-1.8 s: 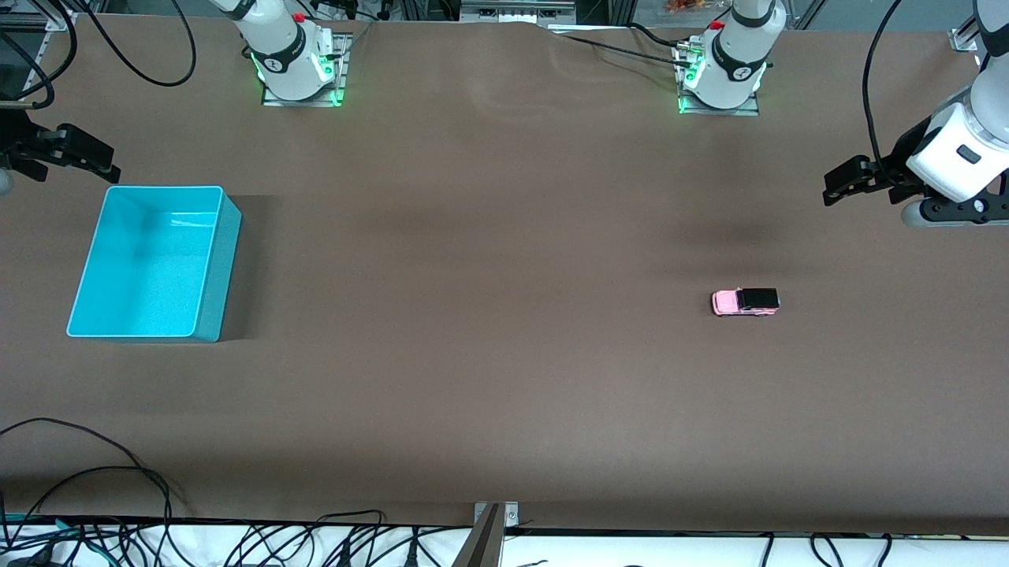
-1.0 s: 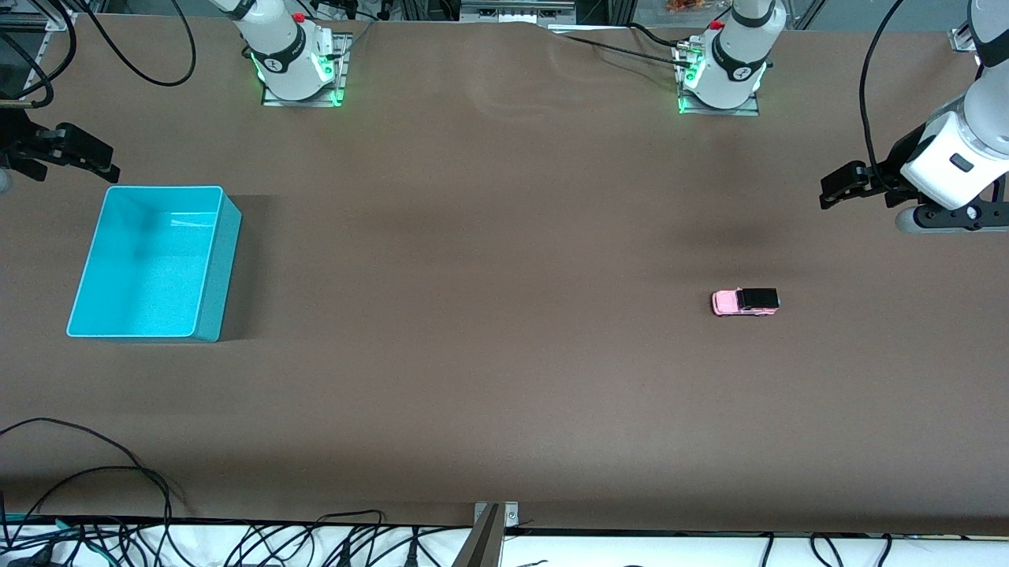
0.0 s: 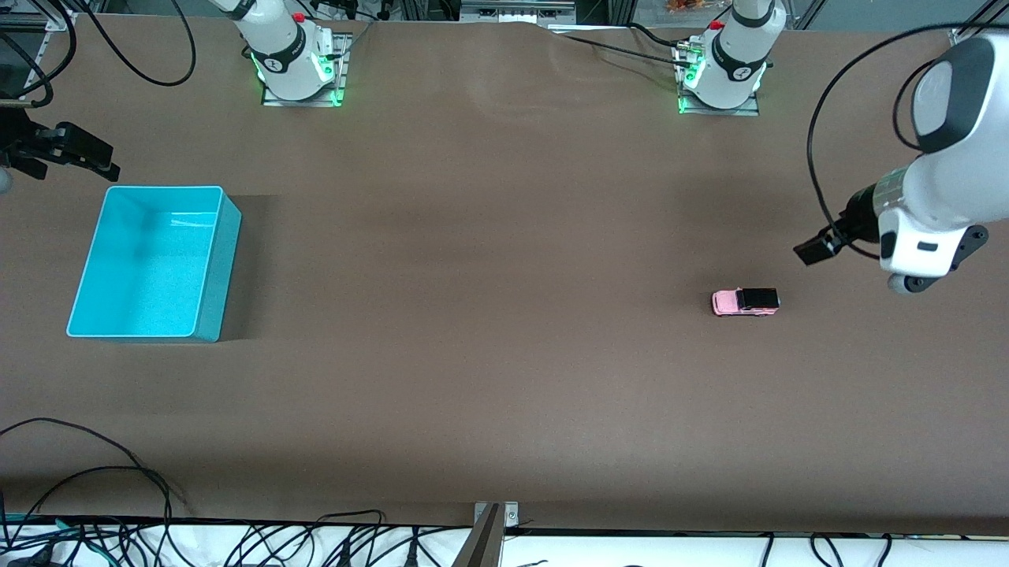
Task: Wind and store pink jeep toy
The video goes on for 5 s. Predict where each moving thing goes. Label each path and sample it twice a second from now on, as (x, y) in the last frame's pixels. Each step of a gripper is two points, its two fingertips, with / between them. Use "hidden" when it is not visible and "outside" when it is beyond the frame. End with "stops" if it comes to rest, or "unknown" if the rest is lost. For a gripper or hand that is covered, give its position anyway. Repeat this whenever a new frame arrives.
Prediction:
pink toy jeep: (746, 302) (746, 302) (746, 302) (735, 300) (707, 295) (679, 290) (664, 287) (669, 289) (686, 293) (740, 300) (777, 305)
robot's left gripper: (799, 251)/(841, 219) (781, 315)/(789, 267) (752, 326)/(752, 283) (752, 314)/(745, 278) (758, 316)/(752, 295) (713, 312)/(709, 290) (652, 289)/(649, 268) (648, 291)/(645, 271) (690, 301)/(687, 280) (764, 312)/(761, 291) (792, 315)/(790, 294)

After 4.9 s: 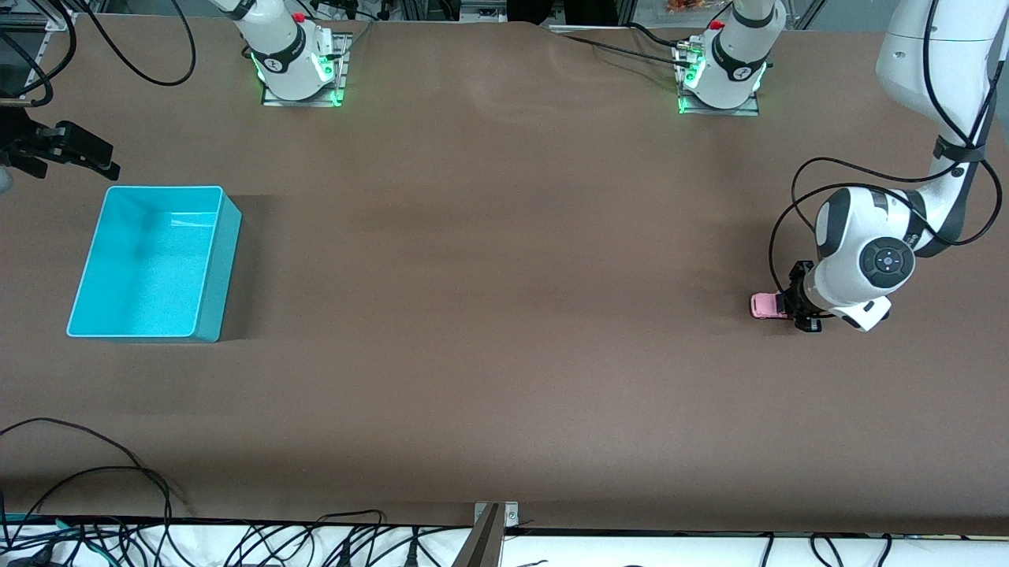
pink toy jeep: (784, 306) (751, 304) (706, 301) (592, 295) (445, 286) (271, 274) (255, 272) (249, 271) stops
robot's left gripper: (791, 315)/(788, 294) (804, 321)/(804, 285) (863, 303)/(875, 255) (885, 293)/(920, 251) (865, 278)/(924, 262) (852, 271)/(913, 264) (853, 264)/(915, 256) (838, 236)/(899, 230) (833, 217)/(893, 211) stops
robot's right gripper: (48, 172)/(114, 174) (48, 172)/(114, 174) (48, 172)/(114, 174) (48, 172)/(114, 174) (48, 172)/(114, 174) (48, 172)/(114, 174) (48, 172)/(114, 174) (61, 169)/(122, 180) (105, 182)/(154, 209) (156, 200)/(179, 244) (207, 234)/(198, 277)

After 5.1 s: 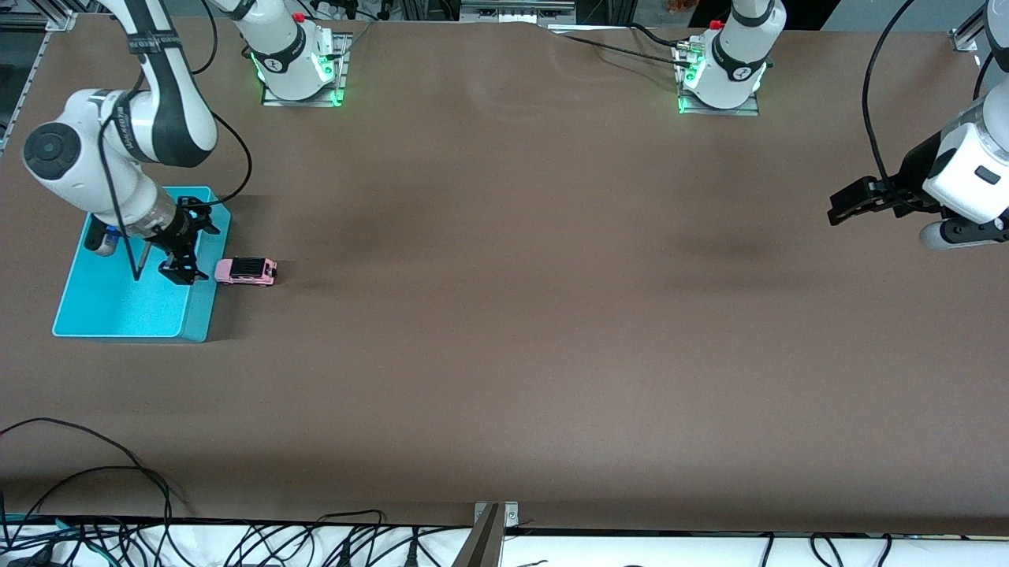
pink toy jeep: (246, 271) (246, 271) (246, 271) (247, 272) (228, 261) (156, 238) (139, 244) (150, 254) (158, 260) stops
robot's right gripper: (214, 235)/(204, 277) (237, 250)/(225, 288) (247, 254)/(239, 287) (252, 264)/(246, 284) (224, 248)/(219, 271) (148, 228)/(149, 253) (130, 235)/(132, 258) (149, 247)/(150, 267) (147, 242)/(147, 279) (126, 231)/(137, 274) (117, 239)/(147, 274)

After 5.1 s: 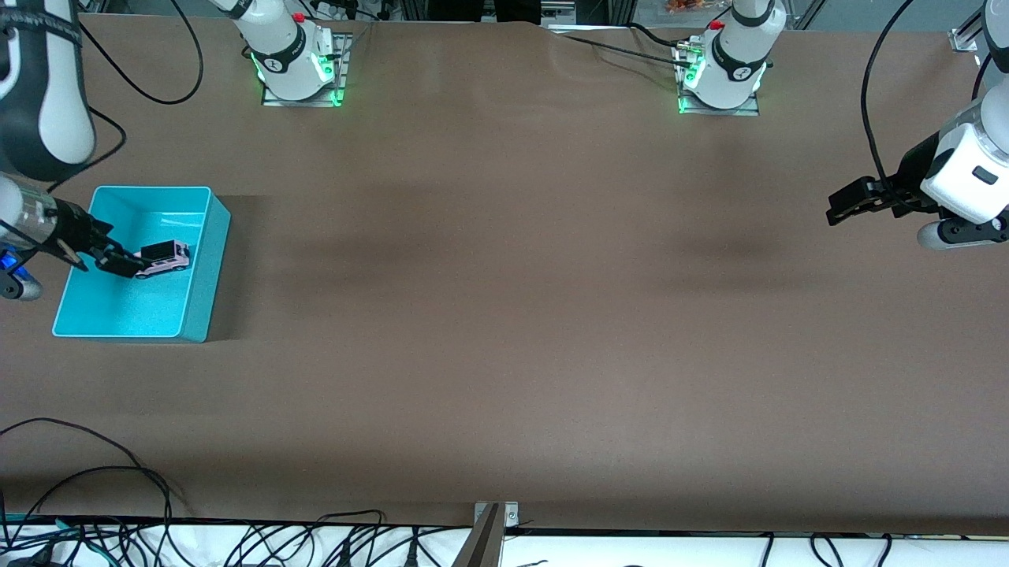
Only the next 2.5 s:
robot's right gripper: (111, 232)/(146, 264) (69, 211)/(120, 233) (33, 176)/(92, 191) (30, 166)/(91, 179) stops

